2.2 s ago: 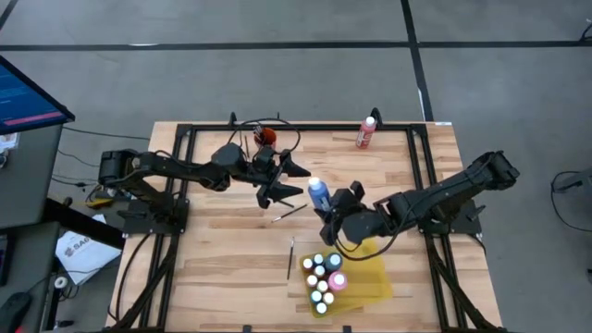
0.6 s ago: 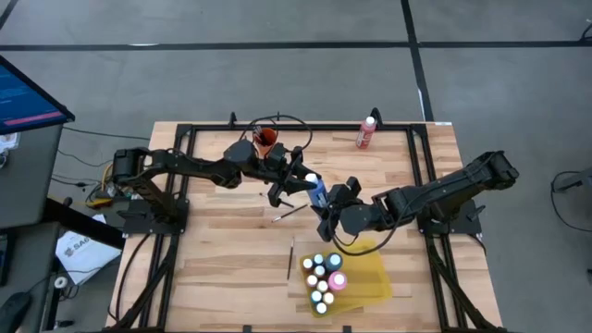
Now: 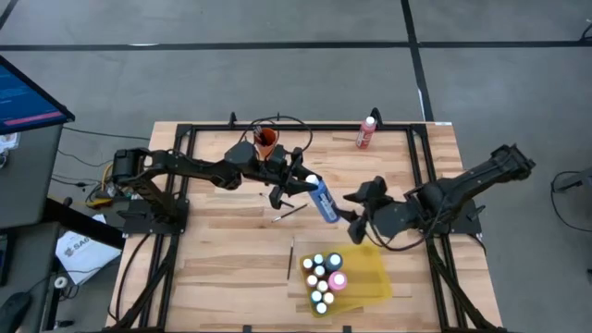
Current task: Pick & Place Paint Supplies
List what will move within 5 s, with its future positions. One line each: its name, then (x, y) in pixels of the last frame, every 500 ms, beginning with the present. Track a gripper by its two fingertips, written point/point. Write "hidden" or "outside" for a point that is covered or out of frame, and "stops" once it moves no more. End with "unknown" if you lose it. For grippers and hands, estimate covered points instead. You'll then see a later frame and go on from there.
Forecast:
blue paint bottle: (322, 199) (330, 215) (339, 230) (347, 246) (347, 251) stops
robot's left gripper: (320, 180)/(318, 186) (330, 209)/(328, 216) (347, 231)/(345, 239) (350, 243)/(347, 250) (351, 250)/(348, 256) (350, 249)/(347, 256) (351, 248)/(346, 257) (353, 229)/(346, 246) (296, 128)/(295, 153) (224, 94)/(231, 114) (224, 101)/(232, 119)
robot's right gripper: (335, 211)/(343, 198) (377, 209)/(384, 203) (375, 211)/(378, 208) (376, 210)/(379, 207) (378, 208)/(381, 205) (378, 205)/(381, 203) (379, 203)/(382, 201) (378, 200)/(381, 197) (372, 142)/(383, 138) (363, 116)/(381, 113) (357, 124)/(373, 120)

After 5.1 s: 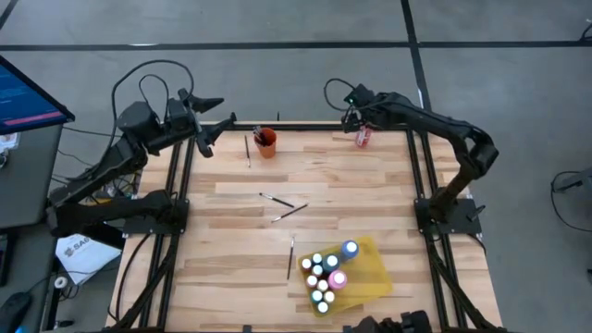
red paint bottle: (364, 132) (364, 132) (362, 126) (370, 181) (377, 240) (370, 260) (367, 260) (364, 258) (362, 254) hidden hidden
robot's left gripper: (224, 101)/(232, 119) (224, 100)/(231, 117) (225, 106)/(230, 115) (236, 128)/(236, 129) (235, 123)/(235, 123) (231, 115)/(233, 118) (230, 114)/(234, 119) (230, 114)/(234, 119) (238, 140)/(243, 151) (234, 153)/(245, 159) (242, 162)/(254, 167)
robot's right gripper: (357, 122)/(372, 118) (362, 120)/(372, 117) (362, 115)/(369, 113) (377, 160)/(383, 157) (387, 226)/(393, 222) (371, 255)/(376, 249) (361, 251)/(366, 245) (358, 242)/(363, 236) (353, 242)/(367, 228) (349, 233)/(364, 219) (349, 233)/(364, 219)

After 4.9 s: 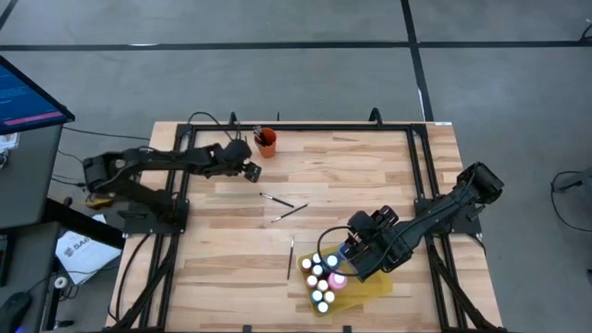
thin black paintbrush: (247, 152) (247, 152) (248, 154) (253, 157) (257, 159) (262, 162) hidden hidden hidden hidden hidden
robot's left gripper: (243, 161)/(255, 166) (246, 164)/(257, 168) (248, 168)/(256, 171) (249, 170)/(250, 171) (247, 175)/(247, 175) (245, 173)/(245, 173) (240, 162)/(240, 162) (225, 154)/(225, 154) stops
robot's right gripper: (349, 233)/(364, 219) (350, 232)/(364, 218) (352, 234)/(366, 219) (355, 236)/(369, 221) (357, 230)/(371, 215) (340, 206)/(355, 193) (290, 178)/(303, 167) (263, 184)/(275, 172) (262, 182)/(274, 171) (258, 186)/(270, 176) (263, 187)/(270, 182)

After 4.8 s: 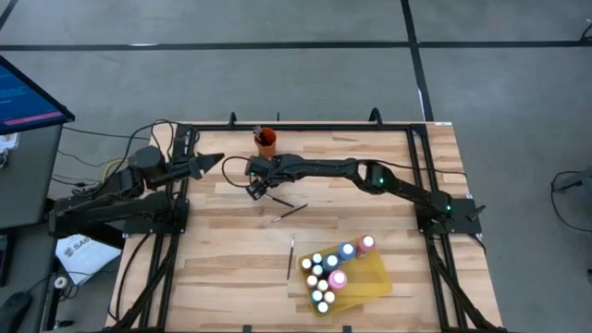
thin black paintbrush: hidden hidden hidden (268, 170) (274, 152) (275, 143) (270, 142) (265, 139) stops
robot's left gripper: (224, 155)/(224, 155) (224, 155)/(224, 155) (224, 155)/(224, 155) (219, 149)/(219, 149) (218, 148)/(218, 148) (218, 148)/(218, 148) (218, 148)/(218, 148) (218, 148)/(218, 148) (218, 148)/(218, 148) (205, 141)/(205, 141) (203, 141)/(203, 142)
robot's right gripper: (260, 188)/(270, 180) (266, 186)/(268, 185) (269, 191)/(269, 191) (279, 184)/(279, 184) (287, 160)/(287, 160) (293, 148)/(293, 148) (286, 146)/(286, 146) (276, 141)/(279, 138) (273, 167)/(278, 159) (253, 188)/(257, 181) (256, 192)/(259, 185)

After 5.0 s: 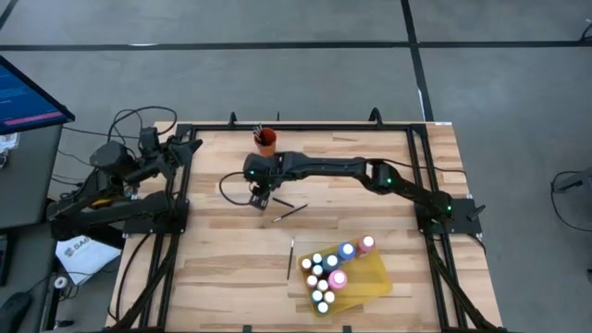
dark-tipped black paintbrush: (277, 200) (277, 200) (279, 201) (281, 201) (281, 201) (278, 198) hidden (242, 118) (251, 117) (262, 128) (264, 132)
light-tipped black paintbrush: (290, 213) (290, 213) (290, 213) (290, 214) (290, 214) (292, 215) (294, 221) (295, 226) stops
robot's right gripper: (256, 192)/(259, 185) (256, 191)/(259, 184) (258, 191)/(261, 185) (261, 196)/(264, 189) (266, 194)/(269, 189) (264, 193)/(264, 193) (238, 129)/(238, 129) (231, 99)/(231, 99) (242, 92)/(242, 92) (260, 103)/(260, 103) (262, 107)/(262, 107)

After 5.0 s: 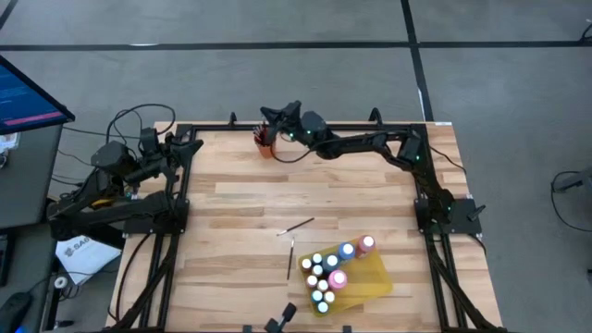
light-tipped black paintbrush: (296, 227) (297, 228) (296, 228) (296, 228) (296, 228) (296, 228) (296, 228) (296, 228) (296, 228) (294, 221) (286, 201)
robot's right gripper: (262, 107)/(262, 107) (264, 109)/(264, 109) (263, 117)/(263, 117) (261, 124)/(265, 121) (254, 146)/(261, 133) (273, 217)/(271, 205) (278, 240)/(275, 230) (274, 240)/(271, 232) (281, 239)/(279, 233) (282, 234)/(282, 234) (268, 201)/(268, 201)

